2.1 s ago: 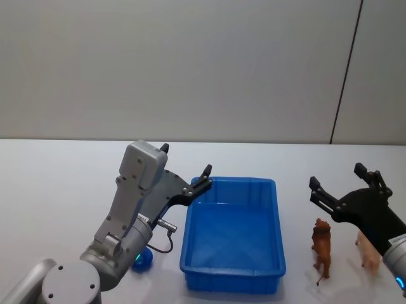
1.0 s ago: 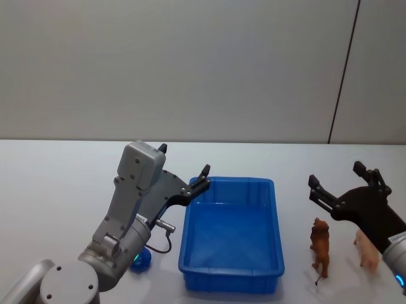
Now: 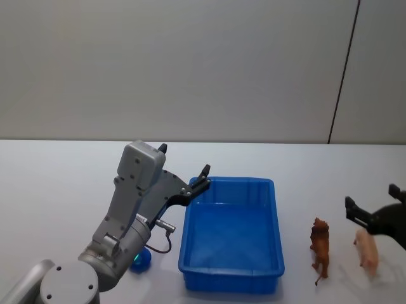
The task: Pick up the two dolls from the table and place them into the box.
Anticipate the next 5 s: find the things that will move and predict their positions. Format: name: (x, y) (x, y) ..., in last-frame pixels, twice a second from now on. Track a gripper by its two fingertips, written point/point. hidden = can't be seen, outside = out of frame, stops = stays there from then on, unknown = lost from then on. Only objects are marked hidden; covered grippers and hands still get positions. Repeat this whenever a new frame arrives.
pink toy pig: (368, 251) (368, 251) (368, 251) (369, 250) (367, 244) (362, 231) (343, 195) (303, 182) (269, 214) (235, 246) (221, 258)
robot's right gripper: (346, 203)/(387, 190) (353, 228)/(392, 216) (353, 244)/(392, 235) (353, 254)/(386, 247) (358, 257)/(374, 254) (357, 240)/(371, 238) (338, 204)/(352, 200) (294, 189)/(307, 183) (240, 212)/(260, 197) (229, 220)/(261, 196) (262, 215)/(295, 195)

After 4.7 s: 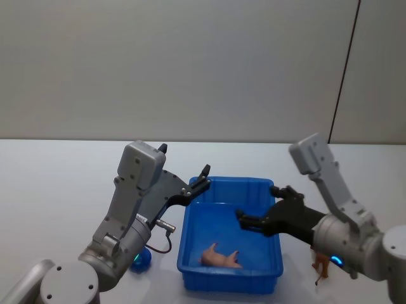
brown toy lion: (321, 247) (321, 247) (321, 247) (321, 247) (321, 247) (317, 233) (304, 205) (270, 214) (251, 239) (250, 242) (250, 242)
robot's right gripper: (240, 216)/(272, 193) (276, 220)/(309, 201) (296, 240)/(330, 223) (302, 251)/(335, 235) (306, 251)/(328, 242) (308, 243)/(321, 238) (298, 207)/(311, 201) (262, 195)/(275, 187) (238, 213)/(264, 196) (259, 208)/(291, 188) (284, 206)/(316, 186)

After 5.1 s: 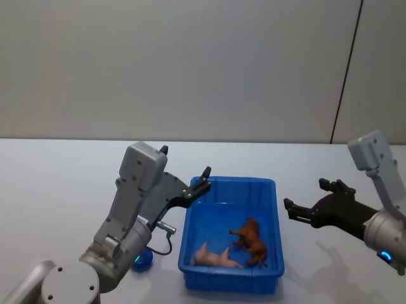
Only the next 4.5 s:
round blue toy: (140, 258) (140, 258) (140, 258) (139, 258) (139, 257) (138, 257) (138, 250) (144, 229) (166, 192) (194, 177)
robot's left gripper: (162, 150)/(202, 170) (143, 171)/(183, 190) (124, 208)/(163, 224) (116, 234)/(153, 250) (117, 241)/(151, 257) (125, 244)/(153, 259) (132, 246)/(149, 256) (137, 218)/(152, 227) (163, 180)/(176, 188) (188, 159)/(213, 177)
robot's right gripper: (286, 206)/(318, 186) (291, 205)/(324, 185) stops

